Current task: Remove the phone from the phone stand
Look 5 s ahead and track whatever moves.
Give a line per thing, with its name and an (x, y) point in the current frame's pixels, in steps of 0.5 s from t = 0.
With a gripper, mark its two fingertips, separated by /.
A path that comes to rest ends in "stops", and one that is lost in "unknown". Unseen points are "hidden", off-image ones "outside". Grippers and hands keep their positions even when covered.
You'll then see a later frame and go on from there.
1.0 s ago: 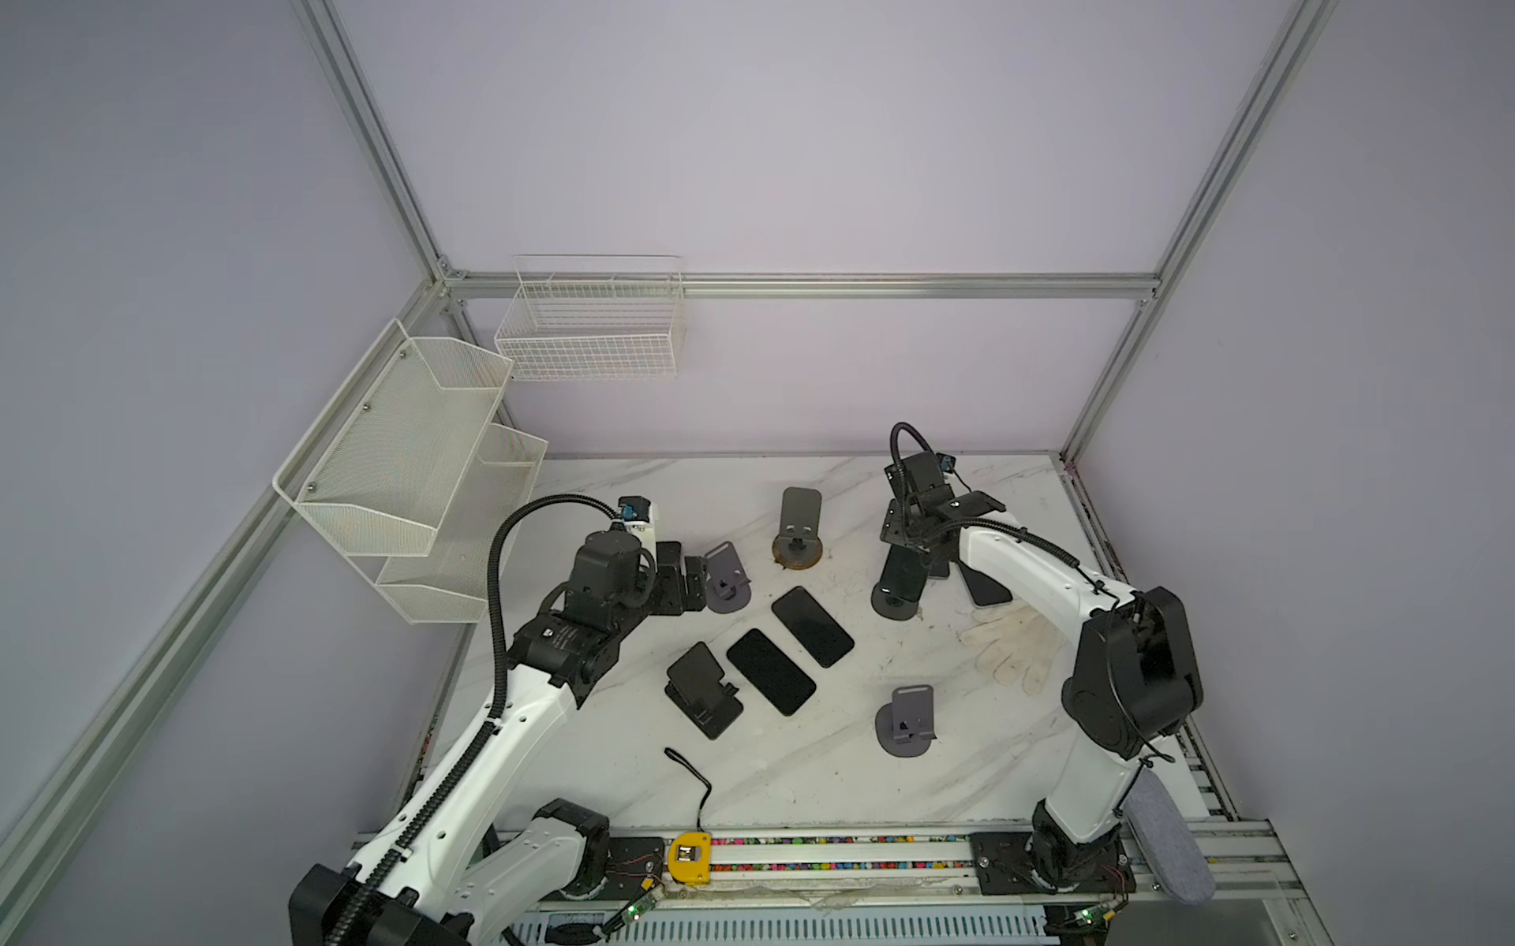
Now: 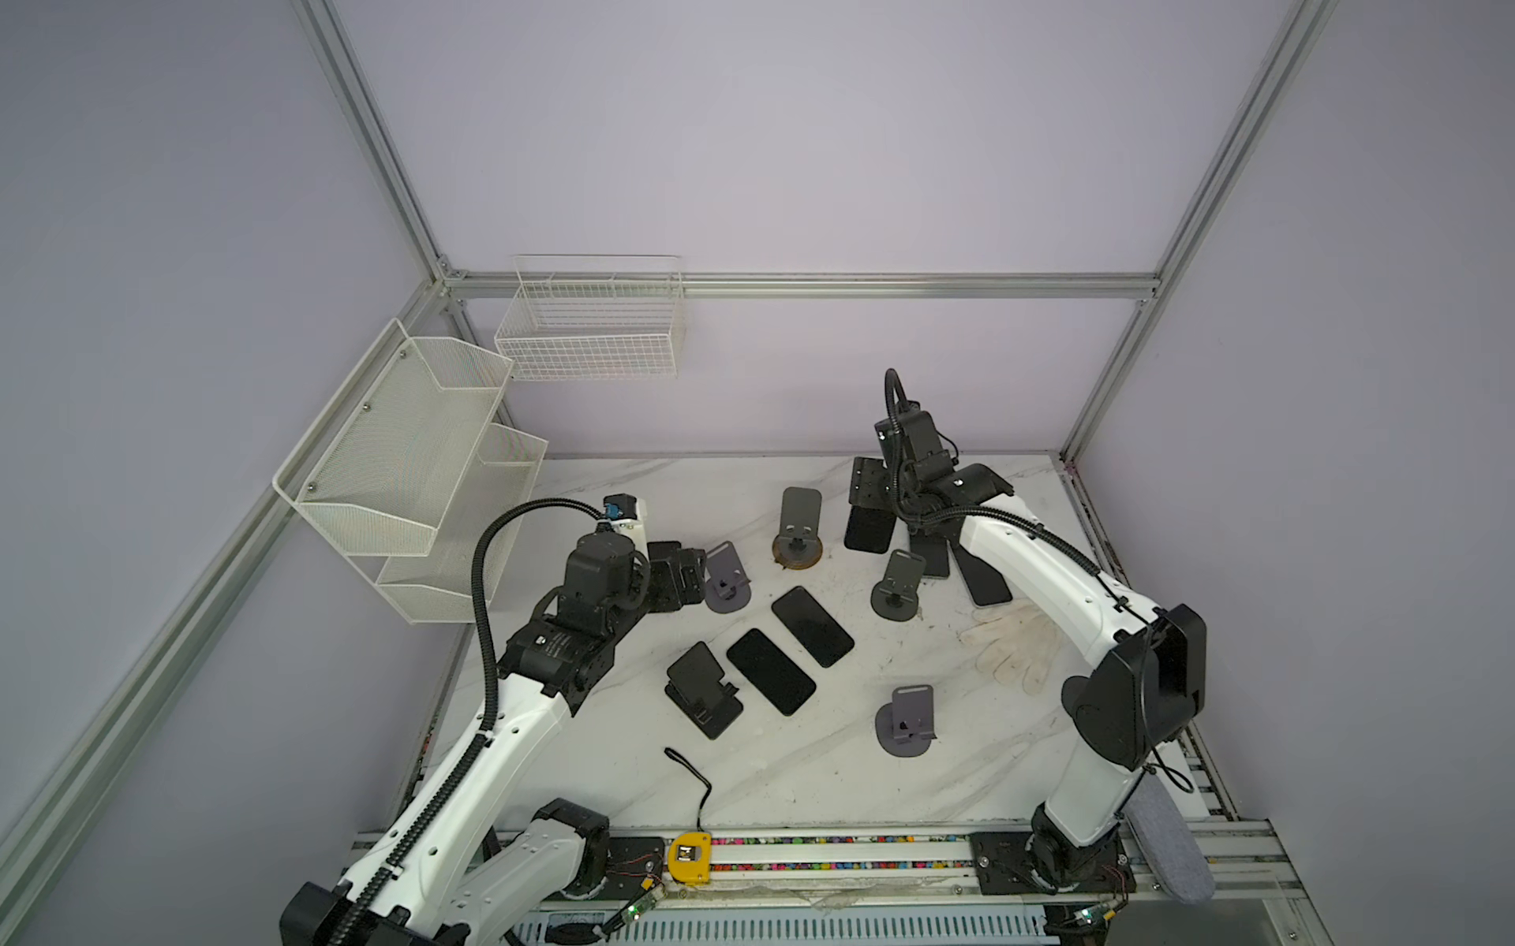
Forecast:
robot's right gripper: (854, 477)/(898, 481) (844, 464)/(884, 467) (860, 473)/(897, 474) (850, 495)/(886, 495) (849, 514)/(884, 515) stops

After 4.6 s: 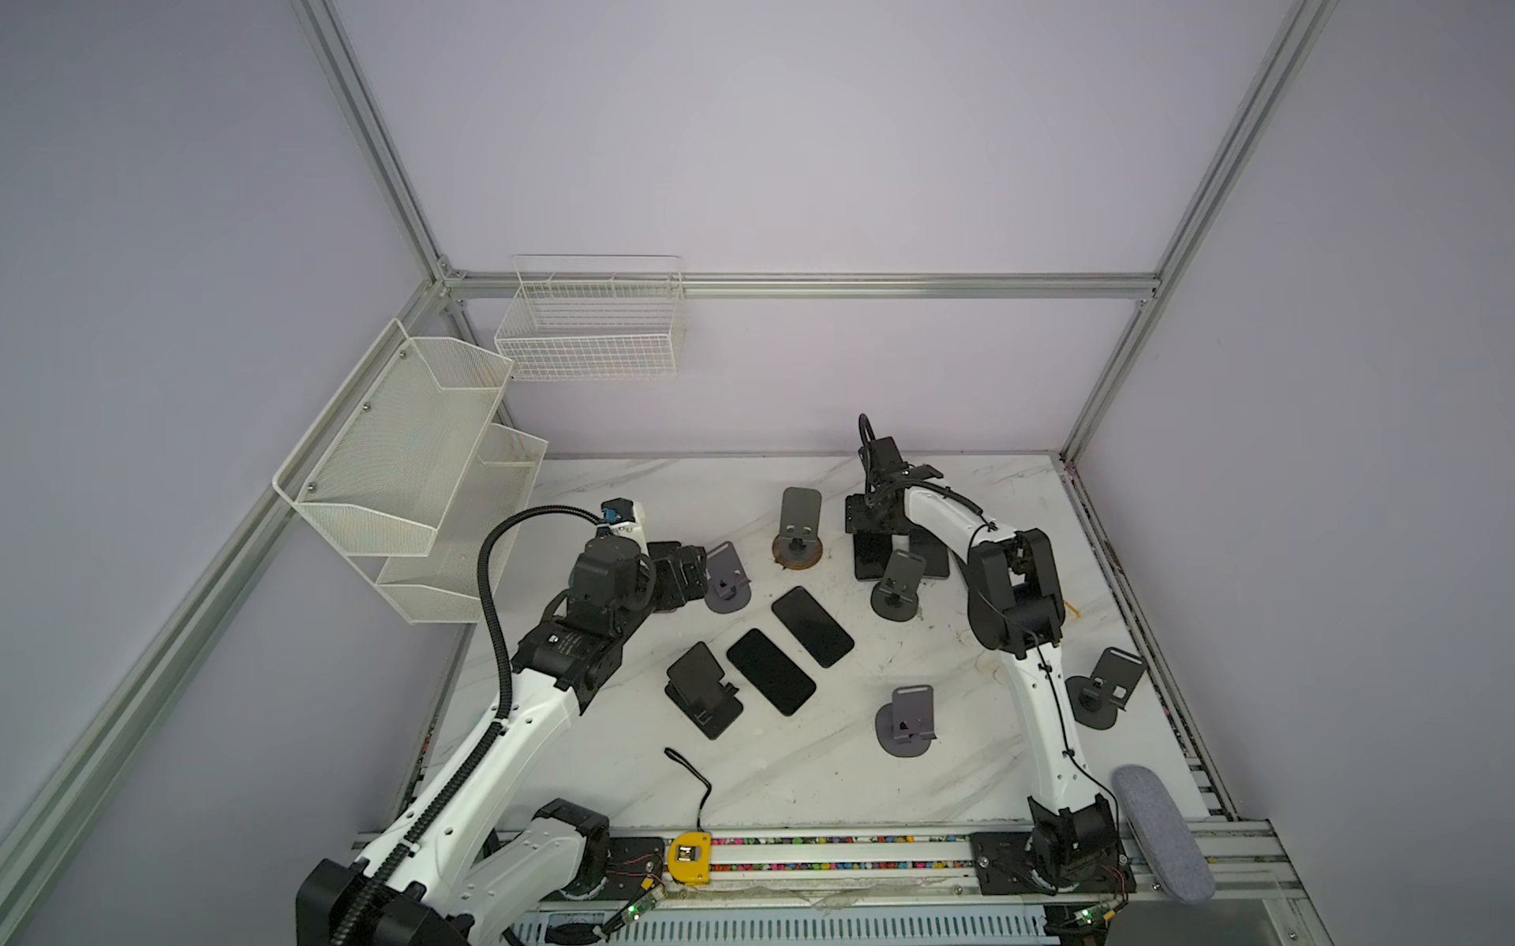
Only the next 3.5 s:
robot's left gripper: (644, 564)/(703, 552) (625, 564)/(688, 552) (612, 562)/(677, 550) (562, 558)/(627, 536) (572, 568)/(635, 557) (584, 583)/(643, 583) stops
robot's right gripper: (849, 524)/(885, 526) (848, 523)/(885, 526) (849, 525)/(888, 528) (885, 453)/(938, 465) (978, 485)/(1041, 504) (975, 553)/(1035, 567) (970, 552)/(1025, 561) (957, 543)/(1012, 547)

